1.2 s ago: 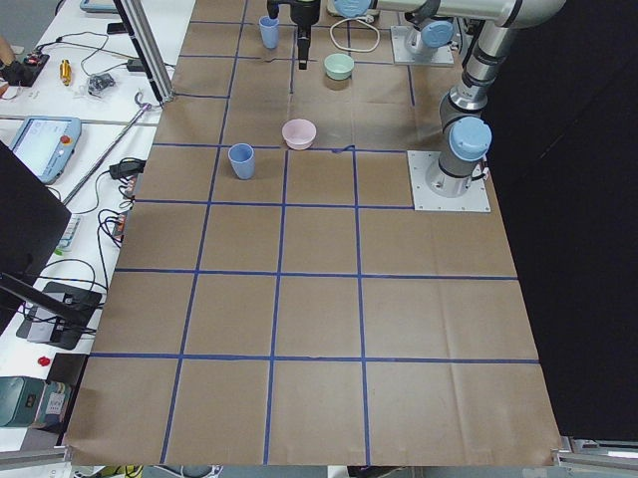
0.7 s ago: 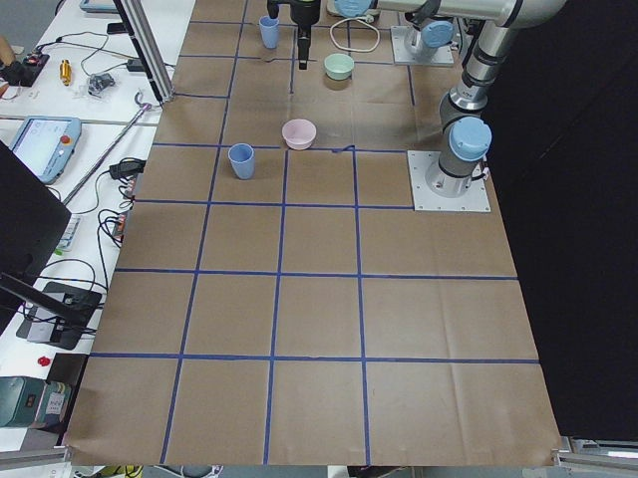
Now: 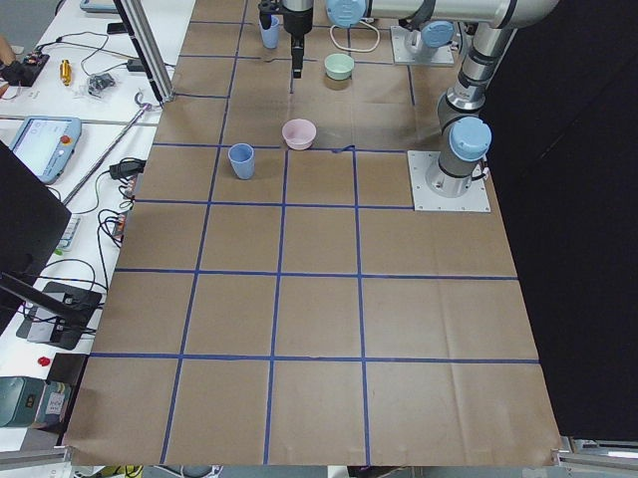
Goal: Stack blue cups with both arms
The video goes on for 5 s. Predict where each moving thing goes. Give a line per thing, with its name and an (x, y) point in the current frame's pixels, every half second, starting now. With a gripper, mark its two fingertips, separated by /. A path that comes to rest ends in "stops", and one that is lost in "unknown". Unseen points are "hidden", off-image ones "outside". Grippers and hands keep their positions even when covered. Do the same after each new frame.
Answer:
blue cup: (241, 161) (241, 161) (241, 161) (241, 161) (243, 161) (244, 161) (241, 142) (244, 112) (251, 91) (256, 85) (257, 84)
robot's left gripper: (297, 79)/(297, 59) (271, 103)/(272, 84) (249, 133)/(252, 113) (243, 146)/(246, 127) (246, 155)/(249, 137) (247, 152)/(247, 148) (244, 139)/(244, 138) (245, 99)/(245, 98) (255, 79)/(255, 78) (262, 81)/(262, 73) (263, 78)/(264, 63)
robot's right gripper: outside outside outside outside (266, 12)/(268, 1) (271, 22)/(273, 10) (276, 28)/(278, 20) (277, 25)/(277, 24) (273, 16)/(273, 16) outside outside

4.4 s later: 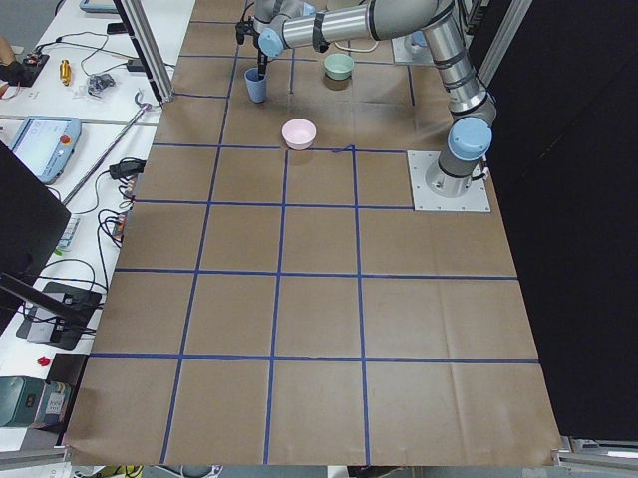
blue cup: hidden hidden hidden hidden hidden (257, 52) (256, 60) (256, 66) (256, 71) stops
robot's left gripper: (261, 80)/(262, 74) (263, 79)/(264, 64) (272, 77)/(274, 61) (294, 72)/(298, 54) (299, 71)/(302, 53) stops
robot's right gripper: outside outside outside outside (267, 30)/(267, 30) (263, 45)/(263, 44) (262, 54)/(262, 53) (260, 58)/(263, 54) (252, 36)/(261, 24) (272, 9)/outside outside

